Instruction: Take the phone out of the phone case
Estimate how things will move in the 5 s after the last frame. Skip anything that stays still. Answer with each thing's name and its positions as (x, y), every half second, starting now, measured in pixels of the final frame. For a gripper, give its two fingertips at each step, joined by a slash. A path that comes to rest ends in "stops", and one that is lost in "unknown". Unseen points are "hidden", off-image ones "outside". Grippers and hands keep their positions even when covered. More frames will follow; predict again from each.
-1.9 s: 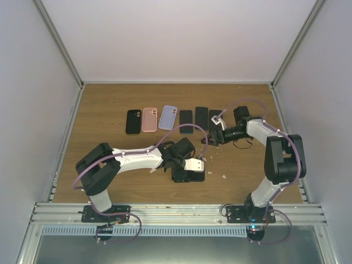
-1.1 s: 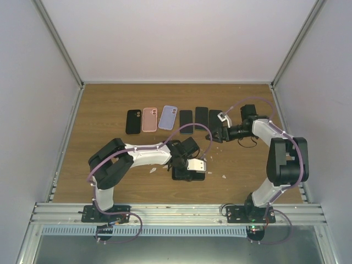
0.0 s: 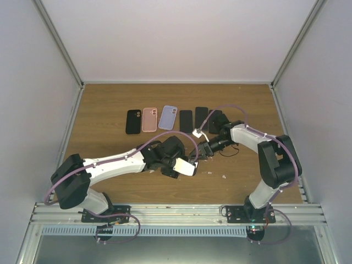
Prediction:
phone with black screen and purple rim: (180, 166) (179, 161) (179, 152) (191, 111) (197, 78) (197, 63) (193, 53) (188, 53) (186, 55) (189, 76) (191, 98)
black phone case: (180, 166) (179, 161) (179, 152) (191, 111) (197, 78) (197, 63) (193, 53) (188, 53) (186, 55) (189, 76) (191, 98)
robot's left gripper: (184, 156)/(179, 172) (183, 152)/(177, 168) (182, 140)/(176, 161) (175, 99)/(184, 123) (164, 81)/(178, 98) (173, 82)/(180, 95) (177, 77)/(181, 84) (183, 74)/(185, 79) (186, 71)/(186, 73) (185, 85)/(186, 86) (182, 110)/(182, 111)
robot's right gripper: (189, 158)/(190, 156) (186, 160)/(187, 160) (186, 152)/(186, 152) (197, 115)/(197, 114) (206, 84)/(206, 83) (206, 72)/(205, 72) (201, 63)/(200, 63) (195, 64)/(195, 64) (194, 66)/(194, 65) (197, 75)/(198, 69) (196, 92)/(197, 82)

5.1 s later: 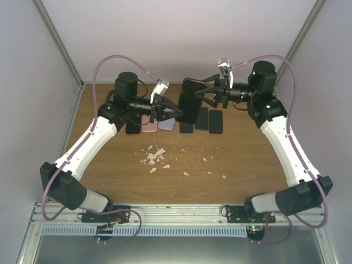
phone with black screen and purple rim: (191, 101) (191, 105) (192, 105) (197, 100) (200, 97) (202, 99) (203, 101) (203, 100) (204, 100) stops
black phone case: (191, 101) (191, 105) (192, 105) (197, 100) (200, 97) (202, 99) (203, 101) (203, 100) stops
robot's left gripper: (182, 111)/(182, 112) (183, 114)/(183, 115) (184, 115)/(184, 116) (177, 94)/(182, 106) (172, 100)/(176, 111) (173, 105)/(174, 112) (181, 108)/(182, 114) (183, 110)/(184, 112) (183, 110)/(183, 111) (181, 108)/(181, 108) (180, 108)/(181, 116)
robot's right gripper: (196, 93)/(197, 85) (194, 99)/(194, 94) (193, 98)/(193, 98) (202, 93)/(202, 93) (205, 89)/(204, 89) (207, 93)/(206, 92) (207, 94)/(206, 93) (207, 93)/(207, 92) (208, 93)/(207, 92) (210, 93)/(209, 92) (213, 90)/(212, 90)

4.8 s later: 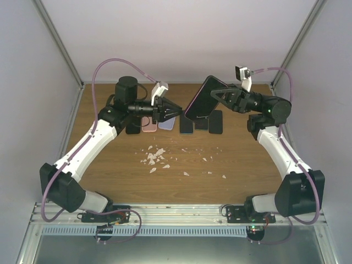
robot's left gripper: (181, 109)/(182, 112) (182, 108)/(183, 117) (184, 108)/(185, 115) (184, 108)/(185, 114) (183, 108)/(183, 114) (183, 109)/(182, 117) (186, 111)/(185, 119) (185, 110)/(184, 117) (184, 110)/(184, 117) (184, 107)/(184, 112) (184, 107)/(185, 111)

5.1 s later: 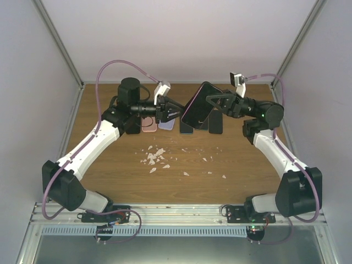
phone with black screen and purple rim: (202, 105) (194, 109) (191, 111) (195, 111) (193, 114) (190, 115) (187, 114) (183, 113) (180, 115) (174, 116) (173, 116)
black phone case: (201, 105) (193, 109) (191, 111) (195, 111) (193, 114) (190, 115) (187, 115) (183, 114) (179, 116) (174, 117) (173, 117)
robot's left gripper: (184, 108)/(186, 112) (188, 112)/(188, 116) (185, 113)/(186, 118) (183, 114)/(185, 117) (184, 122)/(184, 123) (182, 123)/(182, 123) (179, 125)/(179, 125) (174, 124)/(174, 123) (173, 126)/(173, 126) (167, 125)/(167, 125) (167, 125)/(167, 124)
robot's right gripper: (206, 98)/(205, 97) (197, 102)/(196, 102) (195, 102)/(194, 102) (199, 102)/(198, 102) (198, 106)/(197, 106) (194, 104)/(194, 105) (198, 97)/(197, 102) (203, 87)/(206, 88) (189, 102)/(197, 86) (179, 117)/(186, 98) (172, 128)/(175, 113)

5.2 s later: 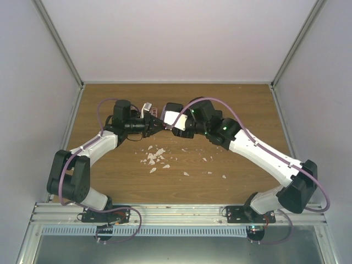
phone with black screen and purple rim: (173, 116) (172, 116) (171, 117) (170, 117) (169, 116) (167, 117) (165, 121) (163, 124) (172, 110) (174, 109) (175, 108)
black phone case: (173, 117) (172, 117) (171, 117) (170, 117) (169, 116) (167, 117) (163, 116) (154, 111) (144, 103) (123, 106) (115, 114)
robot's left gripper: (167, 125)/(167, 124) (166, 125)/(167, 124) (166, 125)/(166, 124) (165, 124)/(166, 123) (165, 123)/(165, 122) (163, 124)/(164, 123) (157, 123)/(157, 122) (150, 120)/(150, 119) (139, 112)/(140, 111) (117, 113)/(118, 113) (110, 125)/(110, 124)
robot's right gripper: (171, 127)/(173, 114) (171, 127)/(173, 115) (173, 126)/(174, 117) (172, 121)/(172, 115) (171, 117)/(172, 113) (171, 117)/(171, 116) (166, 120)/(166, 119) (164, 120)/(164, 119) (174, 107)/(174, 105) (175, 107)/(176, 105) (176, 107)/(177, 106)

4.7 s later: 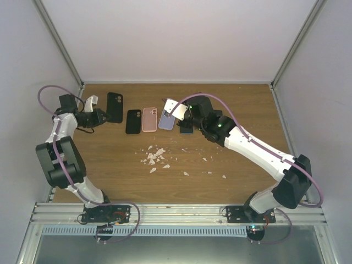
phone with black screen and purple rim: (175, 108) (175, 108) (175, 108) (175, 108) (176, 107) (179, 96) (178, 92) (177, 89) (175, 91) (175, 93) (169, 87)
black phone case: (114, 108) (115, 120) (113, 122) stops
robot's left gripper: (110, 117)/(111, 117) (109, 128)/(110, 127) (108, 130)/(109, 129) (107, 131)/(112, 128) (98, 120)/(111, 113) (118, 88)/(127, 84) (151, 85)/(151, 84) (166, 89)/(166, 89) (169, 92)/(169, 91) (170, 92)/(170, 92) (162, 87)/(162, 86)
robot's right gripper: (176, 107)/(177, 105) (177, 108)/(177, 106) (177, 108)/(177, 106) (177, 108)/(177, 106) (178, 105)/(179, 104) (182, 96)/(182, 94) (183, 98)/(183, 97) (181, 96)/(182, 95) (179, 99)/(179, 98) (179, 103)/(180, 99) (184, 106)/(187, 93)

